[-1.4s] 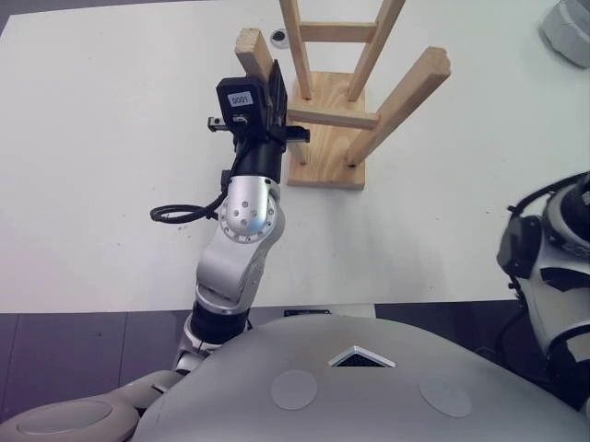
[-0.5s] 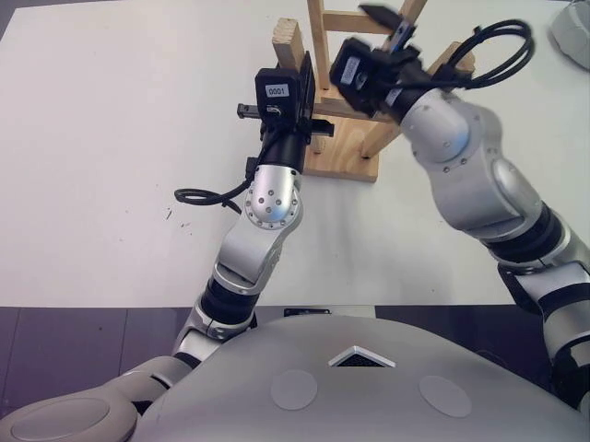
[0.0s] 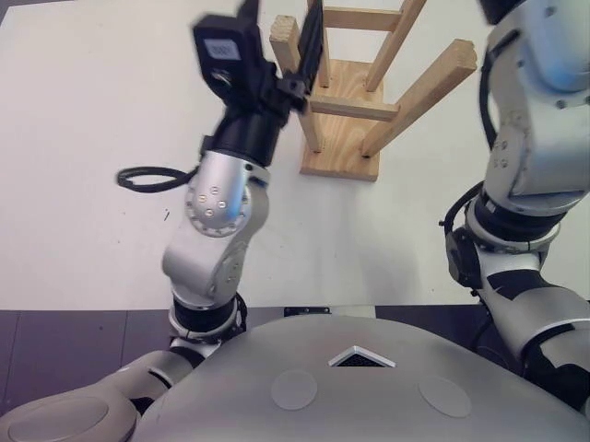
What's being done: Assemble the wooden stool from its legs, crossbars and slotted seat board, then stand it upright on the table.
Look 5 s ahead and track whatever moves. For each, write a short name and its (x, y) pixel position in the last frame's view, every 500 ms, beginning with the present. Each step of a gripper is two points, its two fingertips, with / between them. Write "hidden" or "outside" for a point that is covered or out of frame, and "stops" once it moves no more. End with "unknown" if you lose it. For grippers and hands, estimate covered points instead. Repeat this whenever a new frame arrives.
wooden stool: (358, 80) (353, 79) (348, 77) (339, 77) (325, 83) (317, 104) (316, 106) (327, 105) (325, 114) (320, 117) (326, 107)
left gripper: (253, 0)/(318, 0) (201, 2)/(258, 1) (149, 4)/(197, 1) (164, 42)/(202, 46) (256, 115)/(282, 136) (251, 118)/(269, 146) (219, 139)/(239, 169) (223, 131)/(245, 162) (211, 128)/(235, 157) (220, 147)/(242, 177) (221, 147)/(245, 174)
right gripper: outside outside outside (391, 122)/(423, 101) (358, 145)/(376, 115) (332, 211)/(339, 177) (392, 139)/(414, 115) (401, 126)/(426, 101) (392, 158)/(418, 130) (383, 179)/(407, 150) (393, 179)/(412, 148)

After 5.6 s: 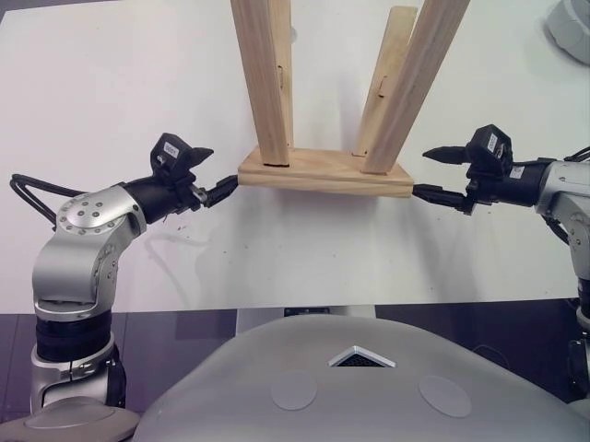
wooden stool: (333, 111) (334, 127) (334, 148) (340, 151) (338, 146) (344, 63) (322, 62) (305, 67) (306, 93) (309, 97) (309, 97)
left gripper: (214, 152)/(241, 178) (212, 156)/(243, 184) (220, 177)/(240, 214) (246, 191)/(261, 230) (262, 192)/(275, 217) (221, 29)/(241, 54) (193, 13)/(210, 30) (163, 0)/(177, 11) (125, 0)/(135, 8) (67, 0)/(93, 0) (52, 10)/(107, 10)
right gripper: (410, 189)/(422, 155) (423, 184)/(440, 147) (415, 225)/(422, 185) (402, 234)/(411, 192) (404, 214)/(417, 187) (464, 78)/(479, 51) (441, 35)/(445, 34) (428, 1)/(421, 28) (453, 6)/(441, 60) (478, 4)/(489, 47) (516, 13)/(588, 15)

